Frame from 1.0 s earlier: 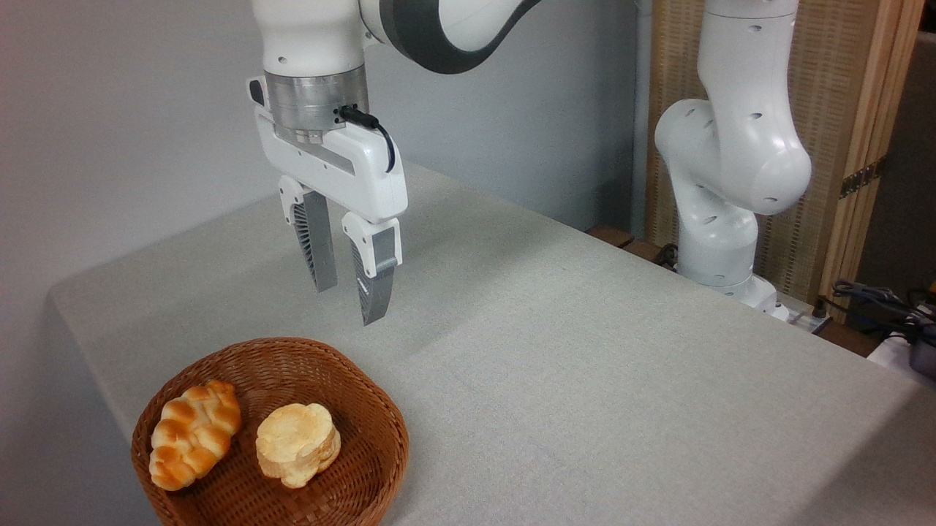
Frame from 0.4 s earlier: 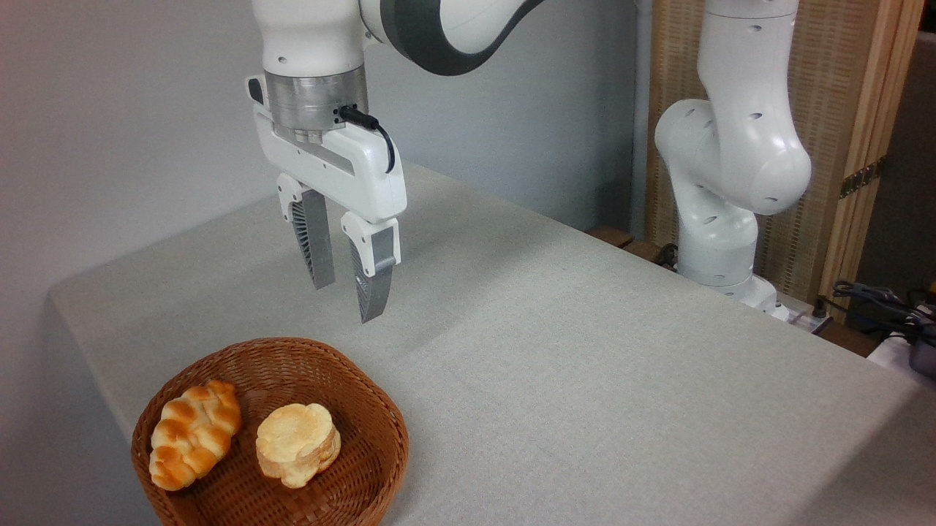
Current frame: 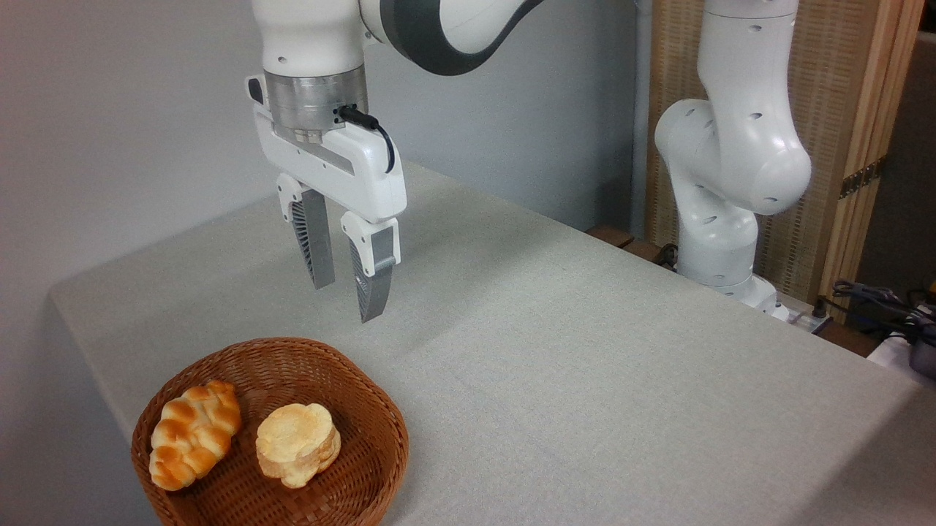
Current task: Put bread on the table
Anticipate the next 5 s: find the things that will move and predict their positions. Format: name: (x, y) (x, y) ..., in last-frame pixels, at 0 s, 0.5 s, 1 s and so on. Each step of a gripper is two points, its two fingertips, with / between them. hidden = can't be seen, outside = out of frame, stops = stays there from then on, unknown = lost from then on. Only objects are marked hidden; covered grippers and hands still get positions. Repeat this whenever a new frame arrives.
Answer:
round knotted bread roll: (298, 444) (298, 444) (298, 444) (298, 444) (298, 444) (298, 444) (297, 443) (287, 437) (274, 431) (262, 425) (256, 421)
robot gripper: (325, 285)/(371, 319) (325, 285)/(370, 319) (323, 285)/(370, 319) (323, 283)/(369, 317) (322, 285)/(367, 319) (284, 337)/(329, 375) (273, 403)/(323, 444) (273, 424)/(320, 466) (273, 419)/(309, 453) (272, 413)/(298, 440) (268, 403)/(292, 430)

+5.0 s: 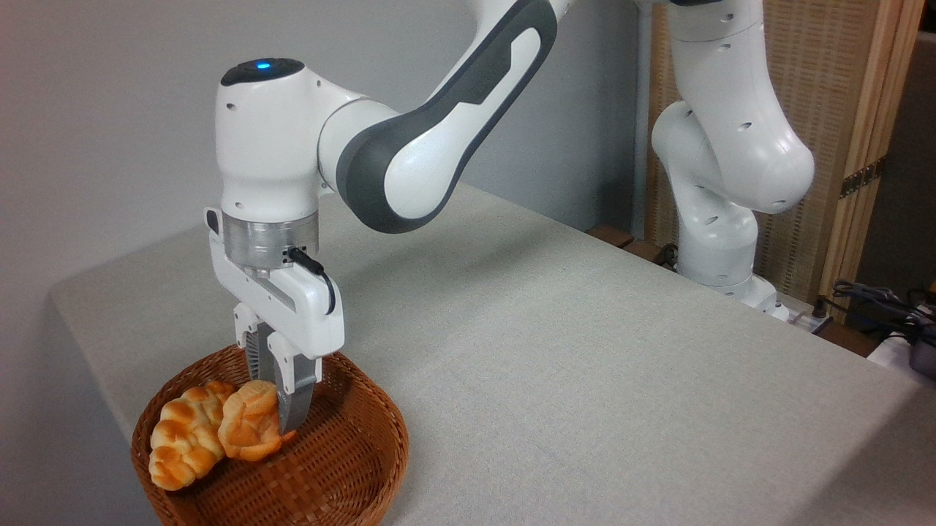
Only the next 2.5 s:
round knotted bread roll: (256, 421) (275, 358) (370, 319) (408, 353) stops
robot gripper: (268, 403)/(292, 430) (285, 338)/(310, 362) (373, 300)/(399, 321) (409, 329)/(437, 348) (385, 307)/(426, 334) (354, 288)/(400, 321)

